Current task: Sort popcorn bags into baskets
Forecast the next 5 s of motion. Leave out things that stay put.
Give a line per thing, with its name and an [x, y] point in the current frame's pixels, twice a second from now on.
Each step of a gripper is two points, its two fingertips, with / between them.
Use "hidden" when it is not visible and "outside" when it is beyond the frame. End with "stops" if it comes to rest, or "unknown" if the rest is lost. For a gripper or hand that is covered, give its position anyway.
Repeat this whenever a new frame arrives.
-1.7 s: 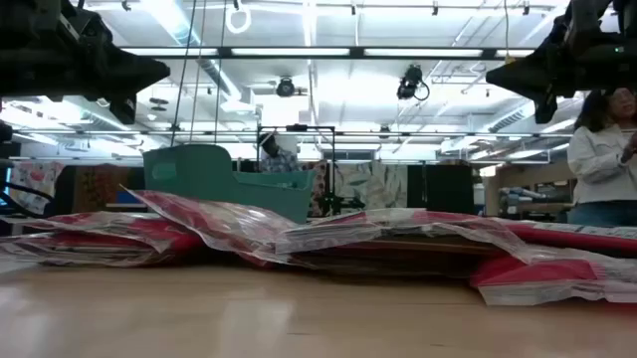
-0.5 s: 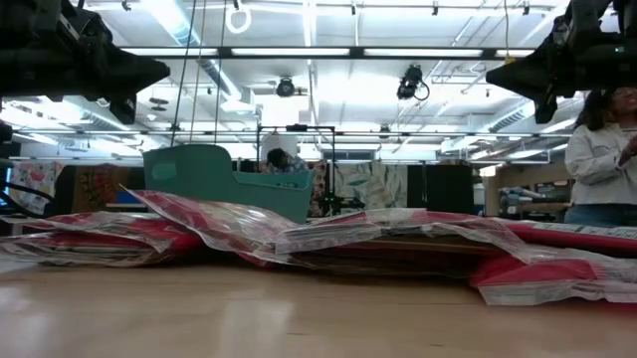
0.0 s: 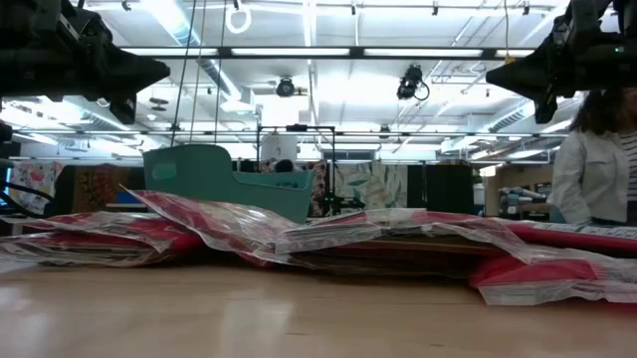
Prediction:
robot's left gripper: [168, 71]/[167, 69] [168, 71]/[167, 69] [168, 71]/[167, 69] [167, 55]/[166, 52] [165, 39]/[163, 36] [181, 72]/[180, 68] [195, 63]/[185, 44] [202, 50]/[193, 32] [203, 60]/[194, 43] stops
robot's right gripper: [484, 78]/[483, 80] [484, 78]/[483, 80] [484, 78]/[483, 80] [486, 51]/[486, 53] [476, 49]/[475, 50] [420, 88]/[420, 92] [397, 119]/[396, 126] [435, 148]/[434, 153] [471, 200]/[466, 202] [470, 229]/[461, 229] [503, 247]/[490, 242]

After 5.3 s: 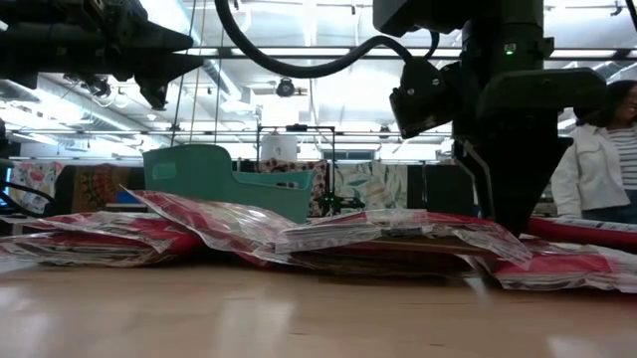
red popcorn bag: [585, 234] [587, 227] [538, 197] [458, 165] [377, 142] [312, 117] [267, 87] [230, 70] [219, 101] [208, 132] [219, 163]
robot's left gripper: [203, 60]/[195, 43] [203, 63]/[195, 46] [204, 66]/[196, 50] [221, 68]/[208, 51] [260, 80]/[247, 53] [227, 36]/[211, 8] [197, 2]/outside outside outside outside [186, 1]/outside
robot's right gripper: [512, 246]/[500, 242] [508, 243]/[507, 243] [442, 157]/[442, 157] [360, 95]/[360, 95] [332, 78]/[332, 78] [285, 57]/[285, 57] [245, 28]/[245, 28] outside [214, 26]/[214, 26] [203, 87]/[203, 87] [209, 127]/[209, 127]

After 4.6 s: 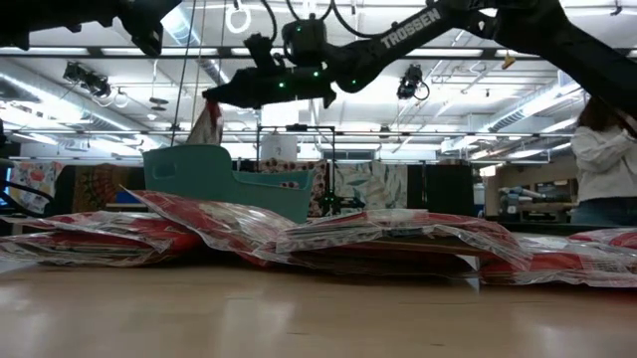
red popcorn bag: [206, 138] [223, 169] [234, 189] hidden hidden hidden hidden hidden hidden hidden hidden
red popcorn bag: [400, 234] [400, 234] [400, 234] [400, 234] [400, 234] [400, 234] [400, 234] [400, 234] [400, 234] [388, 227] [368, 217]
robot's left gripper: outside [186, 2]/outside [186, 4]/outside [186, 10]/outside [179, 69]/[158, 41] [197, 103]/[177, 77] [237, 129]/[222, 106] [306, 161]/[301, 145] [341, 195]/[338, 187] [330, 240]/[323, 242] [332, 246]/[325, 250]
robot's right gripper: [202, 92]/[202, 92] [213, 133]/[213, 133] [245, 175]/[246, 174] [257, 124]/[258, 124] [318, 132]/[316, 131] [361, 94]/[354, 96] [469, 136]/[451, 130] [567, 197]/[530, 175] [581, 213]/[527, 183] [522, 247]/[475, 206] [439, 235]/[408, 192]

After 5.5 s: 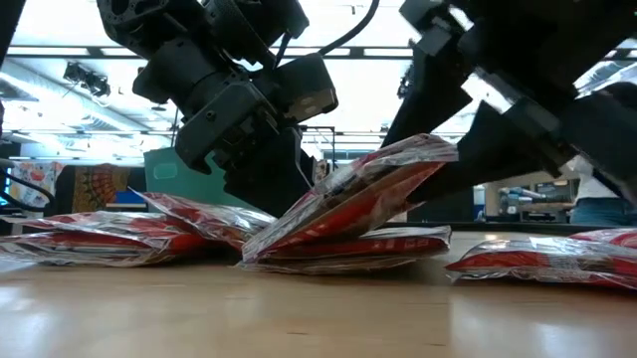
red popcorn bag: [352, 198] [343, 181] [360, 99] [327, 68] [265, 66] [237, 90] [239, 126] [247, 166] hidden hidden hidden
red popcorn bag: [221, 222] [224, 223] [237, 226] stops
robot's left gripper: [334, 245]/[328, 248] [326, 234]/[317, 235] [289, 122]/[280, 114] [235, 79]/[227, 78] [204, 18]/[190, 8] outside outside outside outside [195, 21]/[176, 4] [200, 120]/[171, 122]
robot's right gripper: [401, 199]/[377, 159] [381, 204]/[376, 197] [389, 104]/[387, 102] [332, 73]/[333, 74] [269, 60]/[271, 63] [238, 80]/[240, 83] [232, 141]/[236, 146] [236, 161]/[246, 168] [258, 142]/[274, 148] [285, 120]/[293, 122] [352, 134]/[357, 129]

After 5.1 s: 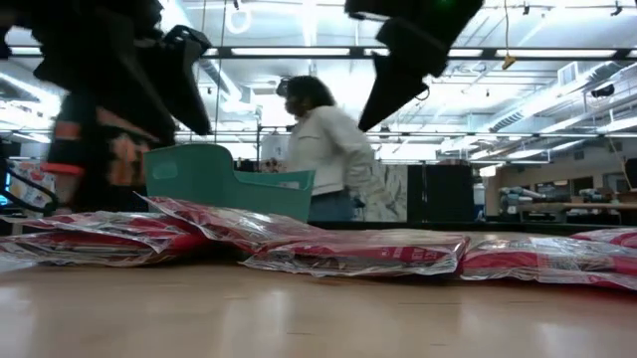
red popcorn bag: [237, 226] [237, 226] [247, 230] [253, 205] [266, 167] [295, 117] [314, 95] [328, 89] [297, 87] [246, 110] [235, 158]
red popcorn bag: [111, 229] [111, 229] [119, 228] [130, 227] [137, 227] stops
robot's left gripper: [207, 135]/[174, 142] [260, 174]/[203, 211] [261, 217]/[216, 266] [242, 234]/[241, 236] [258, 103]/[258, 104] [287, 34]/[287, 34] outside outside [181, 55]/[168, 49] [137, 36]/[115, 24] [136, 36]/[113, 23]
robot's right gripper: [362, 131]/[367, 125] [396, 109]/[403, 98] [393, 103]/[400, 94] [357, 57]/[355, 54] [347, 44]/[338, 43] [318, 61]/[320, 60] [319, 84]/[320, 84] [356, 114]/[356, 112] [304, 101]/[304, 98] [257, 118]/[257, 114] [251, 170]/[250, 162]

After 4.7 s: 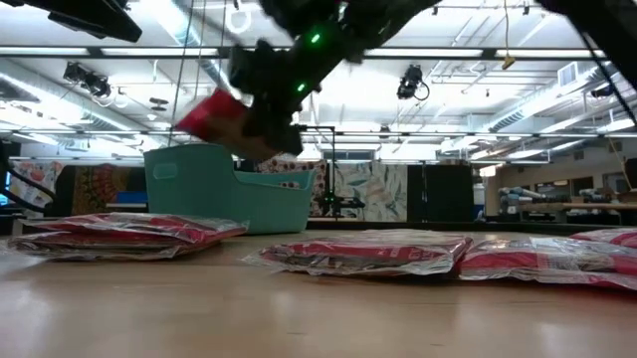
red popcorn bag: [229, 126] [239, 179] hidden hidden hidden hidden hidden hidden hidden hidden hidden
red popcorn bag: [137, 227] [137, 227] [137, 227] [139, 227] [142, 227] [144, 227] [154, 225] [170, 192] [186, 162] [202, 134] [212, 117]
robot's left gripper: [137, 36]/[115, 23] [136, 37]/[114, 25] [140, 38]/[119, 26] [135, 121]/[110, 118] [141, 183]/[79, 190] [152, 217]/[97, 246] [131, 232]/[122, 237] [152, 164]/[151, 164] [192, 63]/[192, 63] [215, 28]/[214, 28] [212, 38]/[199, 39]
robot's right gripper: [246, 137]/[246, 133] [262, 179]/[259, 168] [280, 147]/[277, 133] [311, 120]/[307, 113] [365, 143]/[364, 127] [373, 148]/[376, 130] [347, 134]/[350, 117] [259, 87]/[265, 81] [237, 90]/[244, 85] [230, 100]/[236, 100] [256, 127]/[258, 126]

